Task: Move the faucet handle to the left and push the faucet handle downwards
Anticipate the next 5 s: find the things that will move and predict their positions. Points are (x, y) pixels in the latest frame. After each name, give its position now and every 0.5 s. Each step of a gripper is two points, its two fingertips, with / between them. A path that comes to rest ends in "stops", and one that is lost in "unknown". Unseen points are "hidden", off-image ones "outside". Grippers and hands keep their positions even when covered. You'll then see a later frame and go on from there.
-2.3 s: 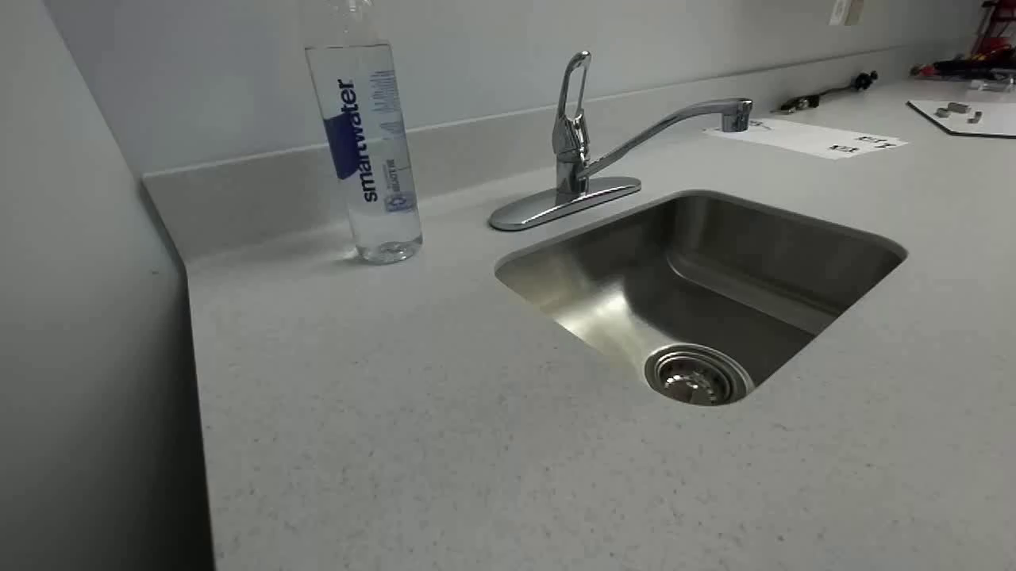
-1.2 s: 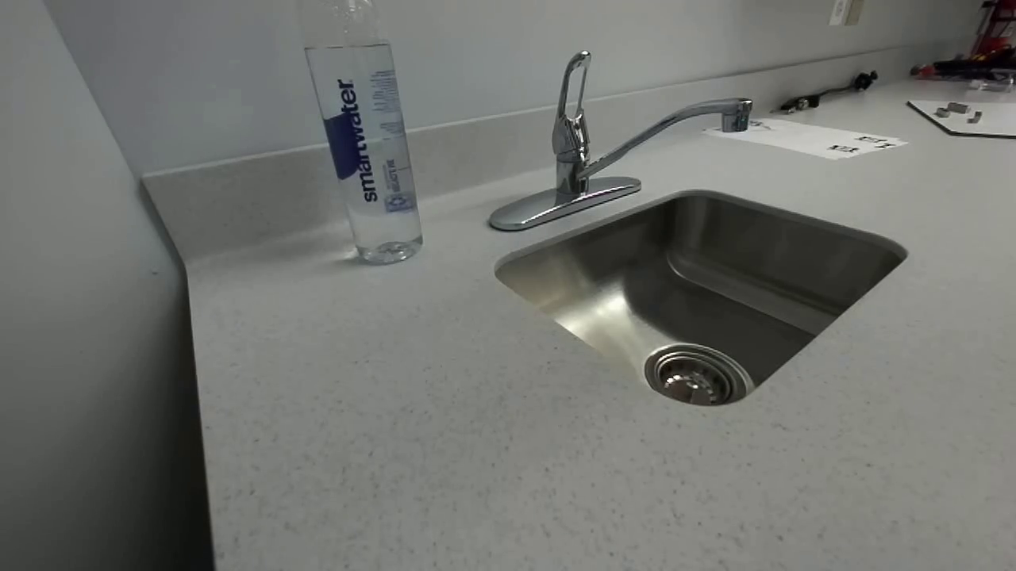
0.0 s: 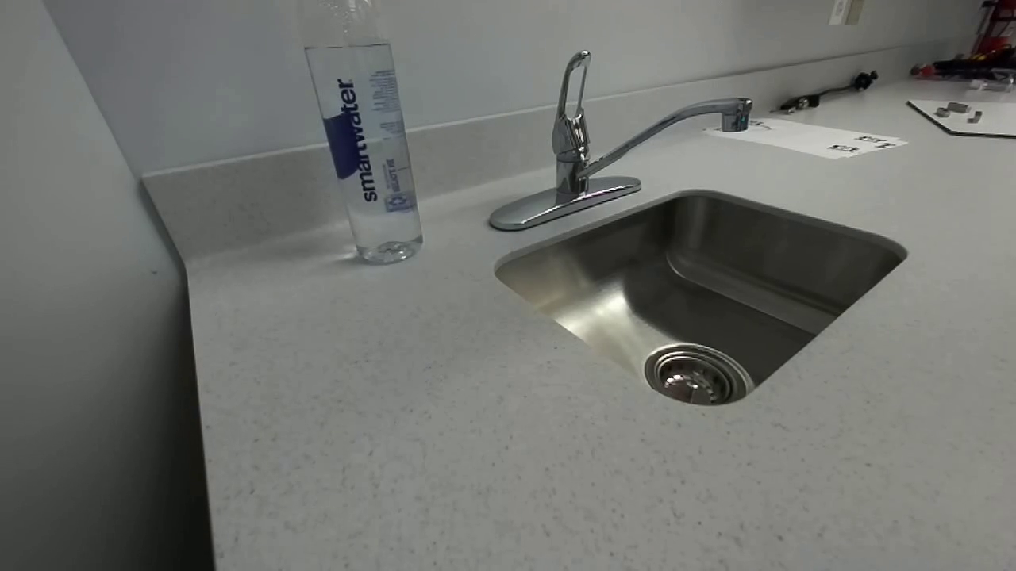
chrome faucet spout: (668, 130) (668, 130) (668, 130) (668, 130) (668, 130) (668, 130) (668, 130) (663, 133) (644, 136) (627, 139) (621, 140)
gripper: outside (877, 4)/outside (811, 46)/(765, 51) (811, 48)/(765, 53) (801, 87)/(757, 97) (780, 106)/(739, 118) (767, 111)/(727, 125) (751, 116)/(710, 129) (720, 128)/(679, 139) (696, 135)/(654, 144) (691, 138)/(650, 146)

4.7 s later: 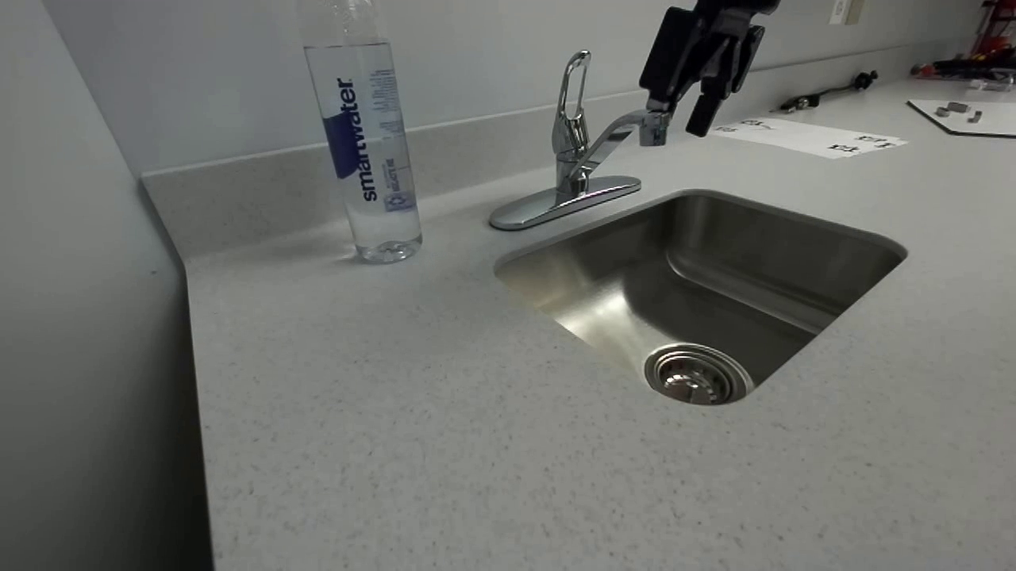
chrome faucet spout: (622, 140) (621, 140) (619, 140) (617, 140) (591, 146) (548, 145) (536, 144) stops
gripper: (693, 137)/(651, 145) (691, 139)/(650, 146) (691, 139)/(649, 146) (690, 139)/(648, 146) (662, 141)/(620, 147) (598, 136)/(549, 139) (531, 79)/(469, 64) (499, 20)/outside (506, 1)/outside (529, 7)/outside (545, 30)/outside

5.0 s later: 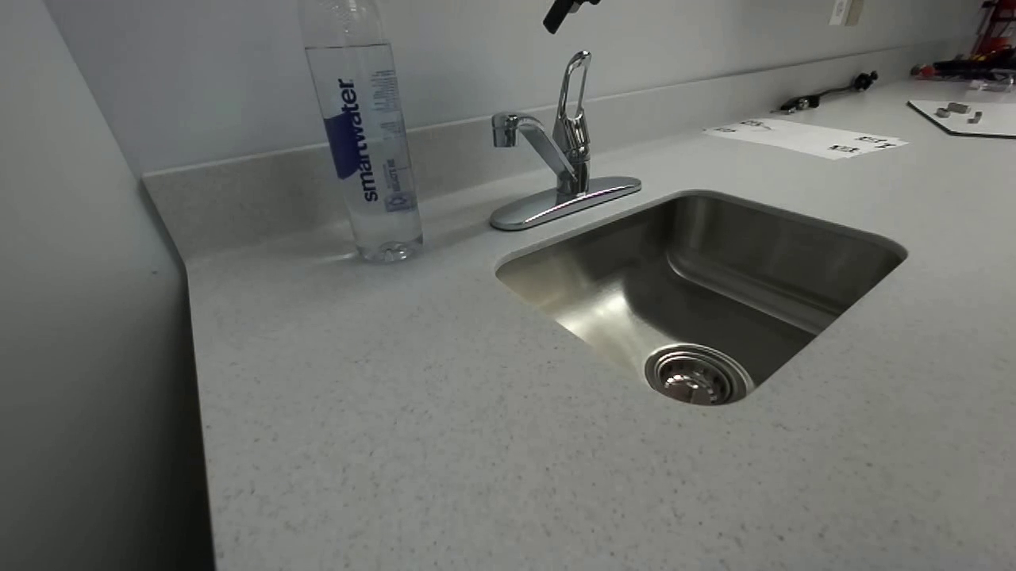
chrome faucet lever handle: (571, 105) (572, 105) (583, 113) (591, 118) (599, 124) stops
gripper: (545, 30)/outside (557, 62)/(495, 35) (578, 100)/(518, 82) (602, 128)/(545, 120) (602, 125)/(545, 120) (583, 97)/(527, 88) (580, 42)/(519, 20) (644, 6)/outside outside outside outside

